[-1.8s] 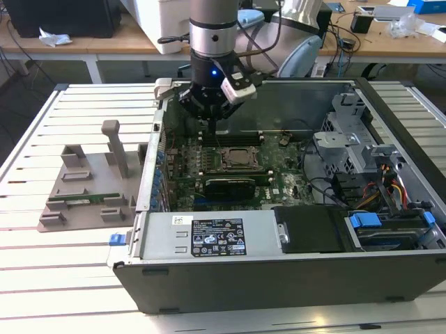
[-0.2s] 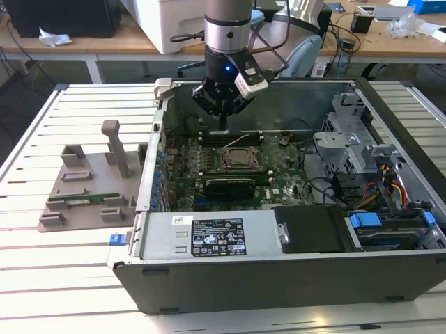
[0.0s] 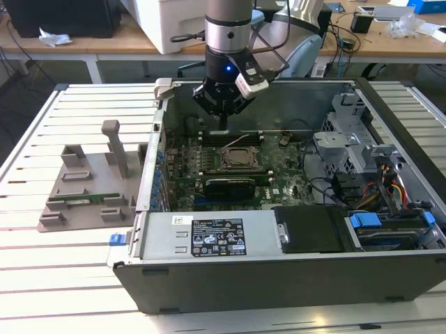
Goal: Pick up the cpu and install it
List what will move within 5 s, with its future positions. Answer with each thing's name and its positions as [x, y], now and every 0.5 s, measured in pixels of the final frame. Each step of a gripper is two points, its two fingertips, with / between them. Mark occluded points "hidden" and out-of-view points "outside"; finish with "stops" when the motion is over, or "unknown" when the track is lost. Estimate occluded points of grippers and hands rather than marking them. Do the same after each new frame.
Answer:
black robot gripper: [222, 130]/[225, 130] [222, 130]/[225, 130] [222, 131]/[225, 131] [222, 134]/[225, 134] [223, 135]/[227, 135] [225, 136]/[229, 136] [227, 137]/[230, 137] [228, 138]/[232, 138] [229, 138]/[232, 138] [230, 140]/[233, 140] [232, 141]/[236, 141]

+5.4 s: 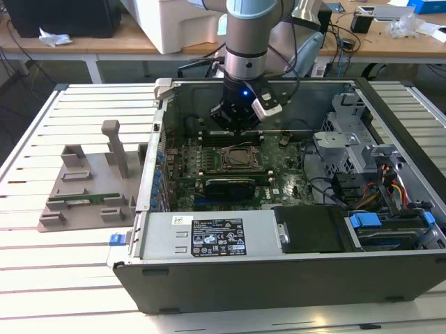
black robot gripper: [236, 143]/[239, 143] [238, 144]/[241, 144] [240, 146]/[244, 146] [242, 147]/[246, 147] [243, 149]/[247, 149] [244, 152]/[248, 152] [245, 154]/[248, 154] [246, 154]/[249, 154] [247, 149]/[250, 149] [247, 144]/[251, 144] [248, 139]/[252, 139]

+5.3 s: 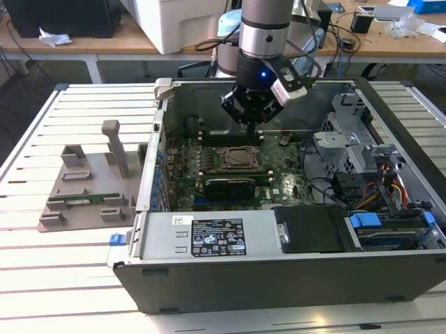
black robot gripper: [249, 136]/[252, 136] [248, 141]/[252, 141] [248, 146]/[251, 146] [247, 151]/[251, 151] [243, 158]/[247, 158] [234, 165]/[238, 165] [225, 170]/[229, 170] [222, 172]/[226, 172] [219, 173]/[223, 173] stops

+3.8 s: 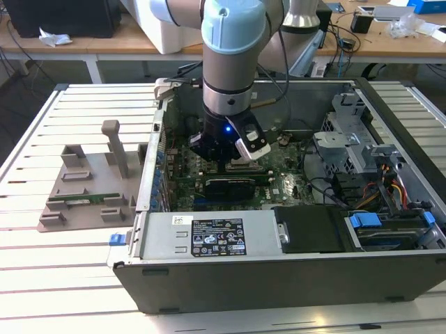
black robot gripper: [220, 173]/[224, 173] [219, 173]/[223, 173] [218, 173]/[222, 173] [218, 173]/[222, 173] [217, 173]/[222, 173] [217, 172]/[222, 172] [219, 169]/[223, 169] [228, 165]/[232, 165] [234, 159]/[239, 159] [239, 153]/[243, 153] [240, 146]/[244, 146]

